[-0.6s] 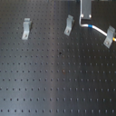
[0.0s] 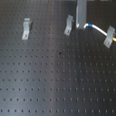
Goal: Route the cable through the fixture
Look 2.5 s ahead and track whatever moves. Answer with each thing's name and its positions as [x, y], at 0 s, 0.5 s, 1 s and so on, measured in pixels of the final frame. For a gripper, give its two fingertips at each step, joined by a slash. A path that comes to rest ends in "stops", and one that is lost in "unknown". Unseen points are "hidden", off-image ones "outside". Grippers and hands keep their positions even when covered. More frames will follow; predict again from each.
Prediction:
white cable with colored bands: [87, 25] [84, 26] [80, 28] [79, 27] [78, 25] [78, 25]
robot gripper: outside outside [66, 11]/[67, 9] [64, 14]/[65, 11] [62, 15]/[62, 12] [61, 18]/[61, 15]

